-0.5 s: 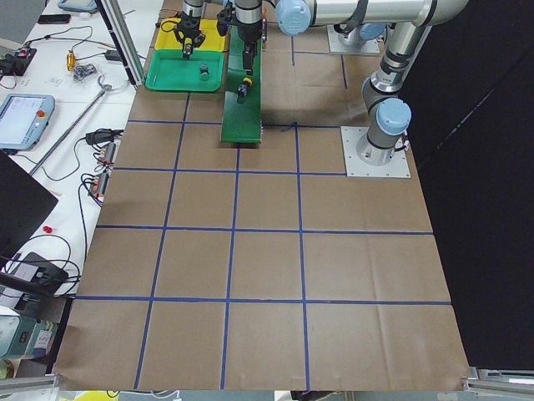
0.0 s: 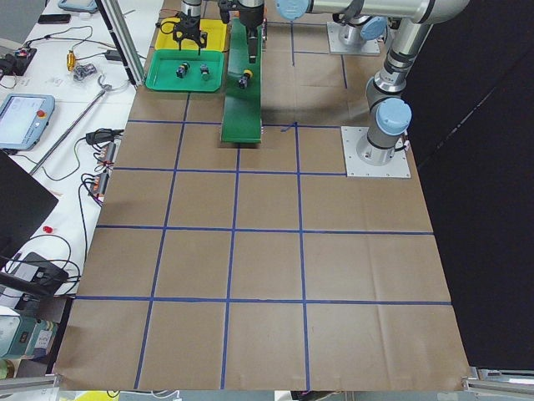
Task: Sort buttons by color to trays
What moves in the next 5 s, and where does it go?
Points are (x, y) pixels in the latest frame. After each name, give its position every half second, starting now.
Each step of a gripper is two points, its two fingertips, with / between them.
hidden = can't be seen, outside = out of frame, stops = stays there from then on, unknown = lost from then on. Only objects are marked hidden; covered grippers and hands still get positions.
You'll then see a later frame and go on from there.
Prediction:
yellow push button: (244, 79) (245, 73) (245, 66) (245, 59) (245, 53) hidden hidden hidden (225, 16) (205, 28) (200, 36)
robot's right gripper: (200, 56)/(182, 52) (224, 34)/(205, 33) (247, 33)/(228, 31) (253, 50)/(235, 46) (252, 54)/(234, 50) (252, 50)/(234, 47) (254, 45)/(239, 42) (246, 34)/(241, 33) (227, 21)/(221, 19) (204, 30)/(198, 29) (205, 35)/(192, 31)

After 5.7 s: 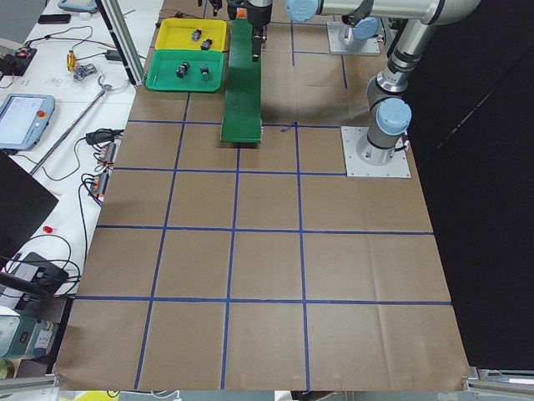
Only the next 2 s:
robot's right gripper: (215, 18)/(202, 9) (228, 1)/outside outside outside outside

